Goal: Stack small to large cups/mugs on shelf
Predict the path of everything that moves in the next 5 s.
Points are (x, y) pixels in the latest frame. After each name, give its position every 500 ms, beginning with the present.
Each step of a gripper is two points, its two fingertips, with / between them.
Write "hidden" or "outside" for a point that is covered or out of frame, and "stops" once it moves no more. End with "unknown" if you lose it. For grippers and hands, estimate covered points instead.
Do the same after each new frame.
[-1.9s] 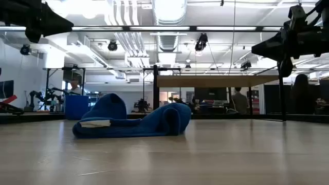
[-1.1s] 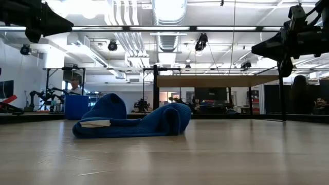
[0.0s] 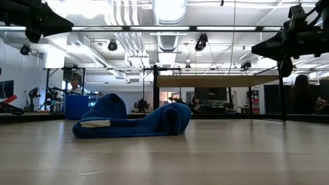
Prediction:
robot's left gripper: (74, 30)/(76, 27) (74, 30)/(76, 27) (73, 3)/outside outside outside outside outside outside outside outside outside
robot's right gripper: (251, 50)/(251, 51) (251, 48)/(251, 49) (258, 12)/(257, 14) outside (242, 10)/(242, 11) (235, 20)/(235, 22) (232, 27)/(233, 28) (234, 31)/(235, 33) stops

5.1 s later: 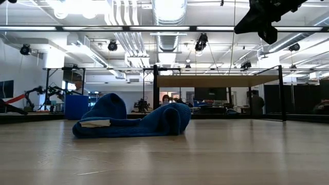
green cup: hidden hidden (23, 30) (137, 30) (172, 47) (168, 50) (169, 54) (171, 57) (172, 60) (175, 57) (175, 54)
robot's left gripper: outside outside outside (144, 19)/(144, 19) (163, 38)/(163, 38) (158, 41)/(158, 41) (161, 44)/(161, 44) (166, 42)/(166, 42) (168, 49)/(168, 49) (172, 46)/(172, 46) (171, 47)/(171, 47)
robot's right gripper: (235, 31)/(235, 33) (235, 31)/(235, 33) (234, 31)/(235, 33) (232, 30)/(233, 32) (213, 38)/(214, 39) (193, 45)/(193, 46) (174, 53)/(175, 54) (179, 51)/(180, 51) (184, 58)/(185, 59) stops

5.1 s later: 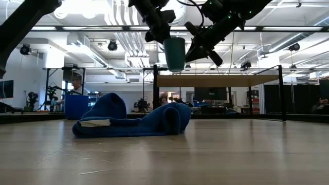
green cup: (175, 54) (174, 59) stops
blue mug: (77, 107) (77, 107) (77, 107) (77, 107) (77, 107) (77, 107) (77, 107) (77, 107) (77, 107) (76, 106) (90, 90)
robot's left gripper: (171, 47)/(171, 47) (169, 53)/(169, 53) (169, 55)/(169, 55) (169, 55)/(171, 54) (155, 34)/(157, 33) (112, 43)/(115, 43) (88, 76)/(91, 77) (87, 84)/(90, 84) (83, 96)/(87, 96) (85, 98)/(86, 98) (95, 80)/(95, 80)
robot's right gripper: (184, 60)/(185, 61) (186, 62)/(187, 63) (186, 62)/(187, 63) (187, 63)/(188, 64) (200, 51)/(201, 52) (224, 21)/(225, 22) (233, 28)/(233, 29) stops

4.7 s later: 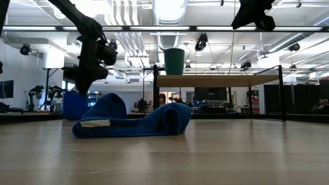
blue mug: (76, 106) (100, 79) (127, 43) (138, 26) (137, 23) (141, 8) (142, 2) stops
robot's left gripper: (85, 96)/(85, 96) (98, 63)/(98, 63) (119, 17)/(119, 17) (127, 5)/(127, 5) (125, 4)/(125, 4) outside outside outside stops
robot's right gripper: (232, 28)/(233, 29) (232, 27)/(233, 28) (222, 15)/(222, 17) (206, 11)/(205, 14) outside outside outside outside outside outside outside

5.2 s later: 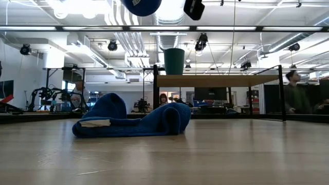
robot's right gripper: outside outside outside outside outside outside outside outside outside/(168, 6) outside outside

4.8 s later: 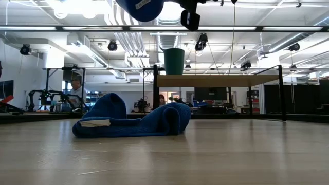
blue mug: (139, 0) (141, 6) (155, 16) (188, 27) (207, 42) (214, 54) (218, 57) (218, 61) (217, 63) (214, 63) (210, 64)
robot's right gripper: outside outside (178, 5)/(178, 9) (213, 9)/(215, 10) (219, 29)/(221, 30) (225, 45)/(228, 45) (227, 48)/(230, 49) (227, 54)/(229, 55) (224, 54)/(226, 55) (222, 55)/(225, 55) (219, 59)/(222, 59)

